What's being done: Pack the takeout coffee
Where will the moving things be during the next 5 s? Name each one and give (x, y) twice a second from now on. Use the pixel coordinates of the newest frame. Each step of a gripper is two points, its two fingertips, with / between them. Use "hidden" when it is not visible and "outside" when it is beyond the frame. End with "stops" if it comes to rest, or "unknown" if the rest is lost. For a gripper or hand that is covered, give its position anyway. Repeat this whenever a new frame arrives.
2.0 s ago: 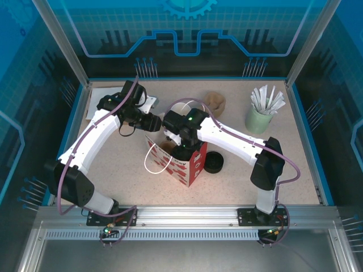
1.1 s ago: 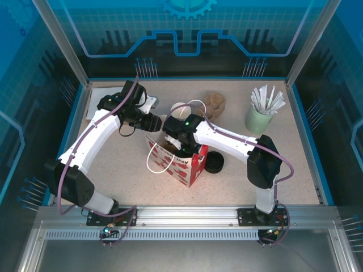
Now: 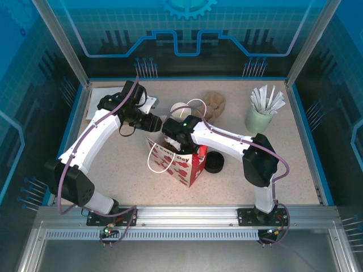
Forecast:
left gripper: (159, 125)/(158, 128) (159, 125)/(158, 128) (159, 125)/(157, 128) (159, 125)/(158, 127) (161, 125)/(160, 127) (152, 120)/(151, 126) (144, 117)/(144, 127) stops
right gripper: (179, 159)/(192, 151) (178, 159)/(192, 150) (173, 155)/(191, 145) (170, 144)/(189, 135) (179, 133)/(192, 118) (216, 124)/(222, 111) (249, 115)/(249, 102) (254, 107)/(254, 99) (257, 104)/(257, 102) (268, 105)/(268, 103) (270, 110)/(270, 108)

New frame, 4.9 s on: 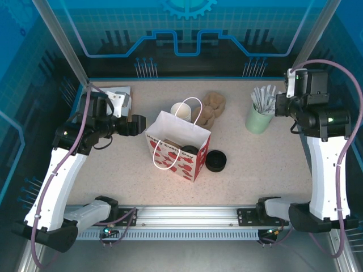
white wrapped straw: (269, 107) (233, 119) (188, 132) (189, 143) stops
left gripper: (144, 120)/(143, 129) (140, 116)/(140, 126) (130, 114)/(132, 123) (126, 112)/(127, 122) (126, 95)/(127, 105) (128, 94)/(128, 106) (127, 94)/(127, 106) (126, 95)/(125, 107) (125, 97)/(124, 107) (125, 100)/(125, 104) (125, 98)/(125, 101)
right gripper: (276, 106)/(276, 104) (252, 123)/(252, 121) (202, 128)/(201, 126) (196, 119)/(193, 108) (229, 137)/(229, 125) (232, 138)/(231, 127) stops

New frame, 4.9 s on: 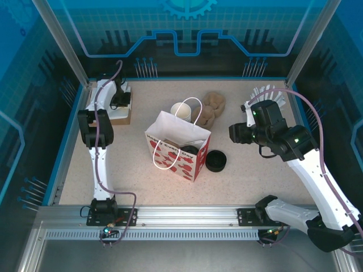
white paper napkin: (109, 103) (112, 101) (117, 95) (122, 108) (119, 117) (123, 114) (137, 112) (166, 100) (171, 126) (175, 140) (178, 141)
left gripper: (126, 101)/(126, 103) (119, 88)/(119, 91) (110, 73)/(110, 76) (108, 69)/(108, 72) (111, 71)/(112, 74) (118, 77)/(119, 80) (118, 77)/(125, 84) (104, 97)/(119, 101) (108, 110)/(124, 112) stops
right gripper: (232, 138)/(231, 126) (230, 138)/(230, 126) (196, 117)/(208, 105) (146, 112)/(161, 94) (112, 107)/(125, 90) (119, 96)/(124, 87) (129, 91)/(132, 88) (167, 84)/(169, 82) (166, 113)/(168, 110) (169, 130)/(172, 127) (172, 138)/(174, 135)

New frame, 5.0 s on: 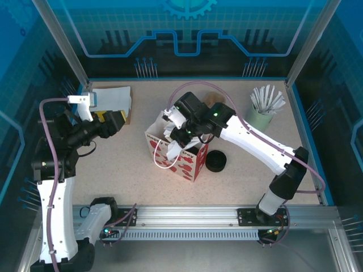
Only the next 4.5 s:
left gripper: (109, 110)/(124, 112) (110, 110)/(125, 112) (110, 110)/(125, 112) (111, 110)/(126, 112) (111, 110)/(126, 112) (112, 113)/(128, 114) (113, 121)/(127, 121) (115, 132)/(127, 133) (120, 133)/(131, 133) (129, 131)/(139, 131)
right gripper: (172, 138)/(174, 135) (177, 142)/(180, 140) (173, 134)/(183, 127) (181, 135)/(186, 131) (170, 138)/(173, 135) (184, 132)/(186, 129) (224, 138)/(224, 134) (241, 149)/(241, 145) (238, 140)/(238, 136) (234, 136)/(234, 129)

